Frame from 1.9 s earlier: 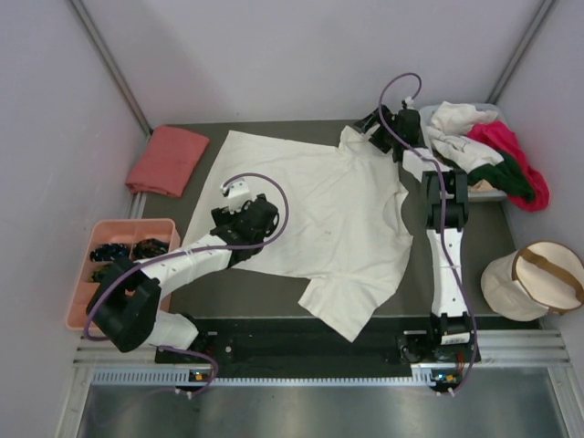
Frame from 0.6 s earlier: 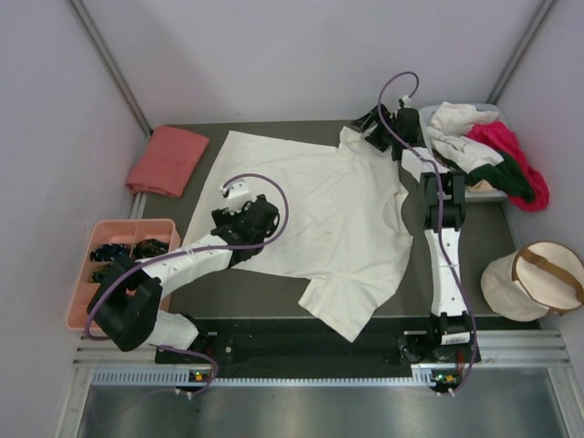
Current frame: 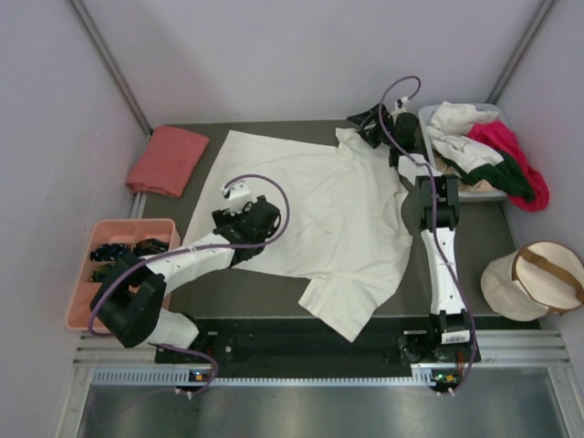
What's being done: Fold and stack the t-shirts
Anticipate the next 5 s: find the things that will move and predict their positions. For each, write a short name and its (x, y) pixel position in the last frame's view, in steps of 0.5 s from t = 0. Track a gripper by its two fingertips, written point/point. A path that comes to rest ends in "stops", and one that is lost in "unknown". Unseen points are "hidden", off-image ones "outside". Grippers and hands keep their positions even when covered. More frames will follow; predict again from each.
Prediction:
white t-shirt: (313, 217) (313, 217) (313, 217) (313, 217) (313, 217) (313, 217) (313, 217) (313, 217) (315, 215) (322, 208) (330, 202)
robot's left gripper: (229, 228)/(259, 218) (230, 229)/(259, 219) (227, 223)/(257, 213) (221, 216)/(252, 204) (216, 217)/(248, 206) (227, 219)/(259, 212) (226, 220)/(258, 213) (224, 221)/(256, 213) (223, 223)/(255, 215) stops
robot's right gripper: (346, 120)/(355, 133) (341, 116)/(347, 124) (343, 109)/(347, 116) (318, 103)/(331, 108) (348, 138)/(376, 142) (389, 170)/(417, 179) (384, 167)/(406, 174) (393, 167)/(400, 169) (396, 165)/(396, 165) (402, 152)/(402, 152) (411, 143)/(411, 143)

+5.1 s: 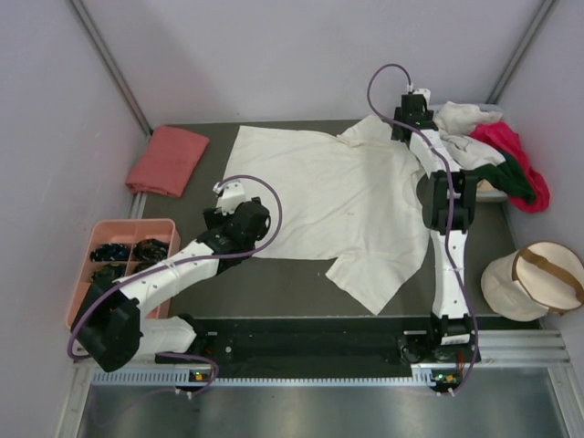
robot's left gripper: (221, 227)/(252, 219) (220, 227)/(252, 219) (221, 227)/(252, 220) (224, 228)/(255, 221) (226, 229)/(257, 222) (228, 229)/(259, 223) (228, 229)/(259, 223) (227, 229)/(259, 223) (227, 229)/(258, 223) (202, 235)/(229, 222) (207, 251)/(231, 237)
robot's right gripper: (401, 136)/(419, 138) (377, 116)/(401, 119) (352, 212)/(378, 216) (366, 277)/(392, 285) (368, 294)/(390, 303) (368, 300)/(387, 308) (370, 299)/(387, 307) (372, 302)/(384, 306) (372, 302)/(372, 302) stops

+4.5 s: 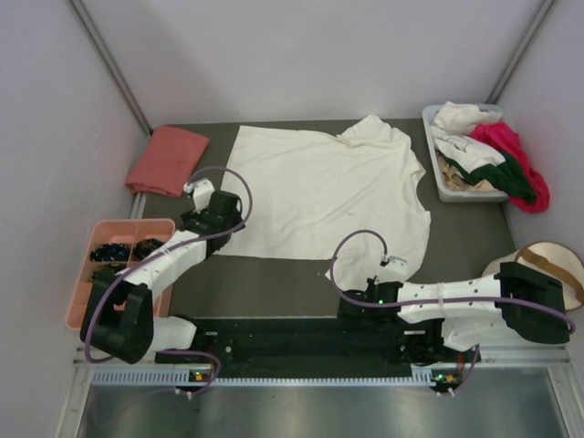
white t-shirt: (332, 201) (332, 201) (332, 201) (332, 201) (332, 201) (332, 201) (332, 201) (332, 201) (331, 203) (329, 207) (326, 211)
robot's left gripper: (205, 234)/(232, 222) (207, 251)/(231, 237) (200, 257)/(224, 242) (202, 259)/(223, 245) (201, 259)/(219, 245) (204, 256)/(214, 248) (207, 253)/(211, 249) (210, 246)/(210, 246) (209, 250)/(209, 250) (207, 257)/(207, 257) (203, 264)/(203, 264)
robot's right gripper: (372, 302)/(372, 302) (372, 303)/(372, 303) (372, 302)/(372, 302) (372, 302)/(372, 302) (372, 302)/(372, 302) (372, 302)/(372, 302) (372, 302)/(372, 302) (373, 303)/(373, 303) (393, 293)/(393, 293) (407, 292)/(407, 292) (403, 286)/(403, 286)

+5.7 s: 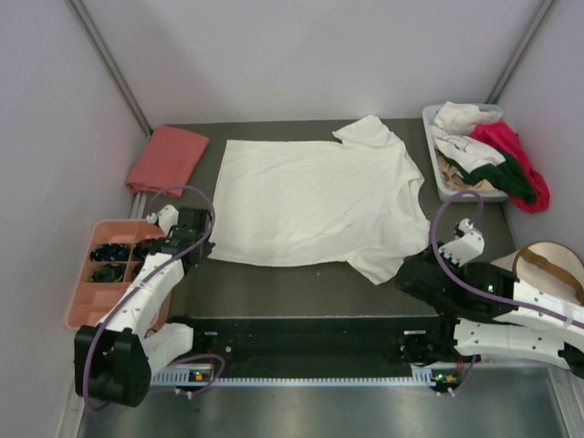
white t-shirt: (323, 201) (322, 192) (321, 192) stops
robot's left gripper: (202, 252)/(202, 252) (204, 231)/(204, 231) (202, 219)/(202, 219) (204, 209)/(204, 209) (209, 208)/(209, 208) (210, 208)/(210, 208) (211, 205)/(211, 205) (214, 202)/(214, 202) (215, 199)/(215, 199) (215, 197)/(215, 197) (192, 200)/(212, 180)
robot's right gripper: (409, 257)/(409, 257) (433, 238)/(433, 238) (418, 221)/(418, 221) (416, 209)/(416, 209) (412, 200)/(412, 201) (409, 185)/(409, 185) (406, 180)/(407, 181) (406, 182)/(406, 182) (406, 181)/(406, 181) (403, 180)/(409, 183) (407, 171)/(423, 177)

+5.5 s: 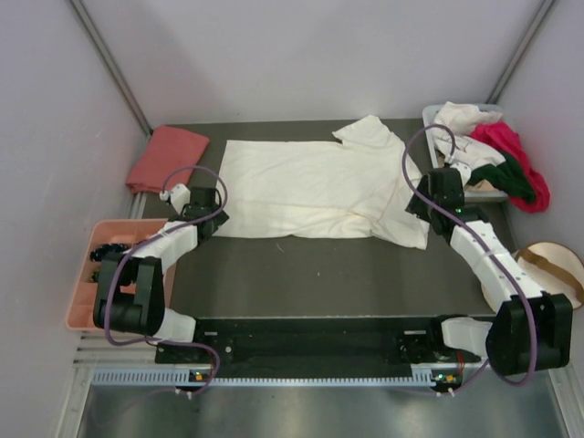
white t-shirt: (321, 187) (321, 187) (321, 187) (321, 187) (318, 189) (315, 191) (314, 192) (312, 194) (310, 199) stops
robot's left gripper: (196, 238)/(217, 219) (198, 242)/(215, 227) (210, 231)/(211, 230) (209, 231)/(209, 231) (202, 237)/(202, 237) (197, 239)/(197, 239) (196, 240)/(196, 240) (192, 242)/(192, 242) (189, 246)/(189, 246) (189, 248)/(189, 248) (183, 256)/(203, 234)
robot's right gripper: (413, 205)/(431, 213) (414, 216)/(432, 223) (415, 219)/(433, 226) (417, 228)/(435, 236) (415, 237)/(432, 245) (408, 238)/(422, 243) (408, 241)/(414, 243) (414, 245)/(414, 245) (421, 248)/(421, 248) (419, 249)/(426, 252) (411, 230)/(428, 237)

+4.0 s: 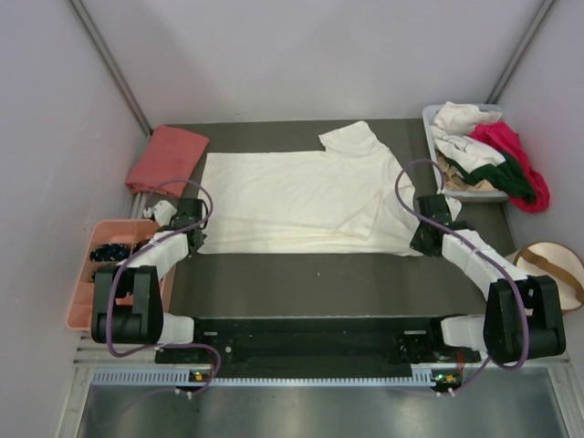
robot's left gripper: (189, 247)/(189, 247) (189, 248)/(189, 248) (182, 256)/(203, 233) (183, 252)/(203, 229) stops
robot's right gripper: (421, 248)/(421, 248) (418, 249)/(427, 253) (410, 229)/(426, 236) (367, 226)/(384, 230) (356, 228)/(372, 232) (354, 229)/(370, 234) (353, 232)/(369, 237) (359, 235)/(360, 235) (356, 230)/(356, 230) (346, 220)/(346, 220) (340, 211)/(340, 211)

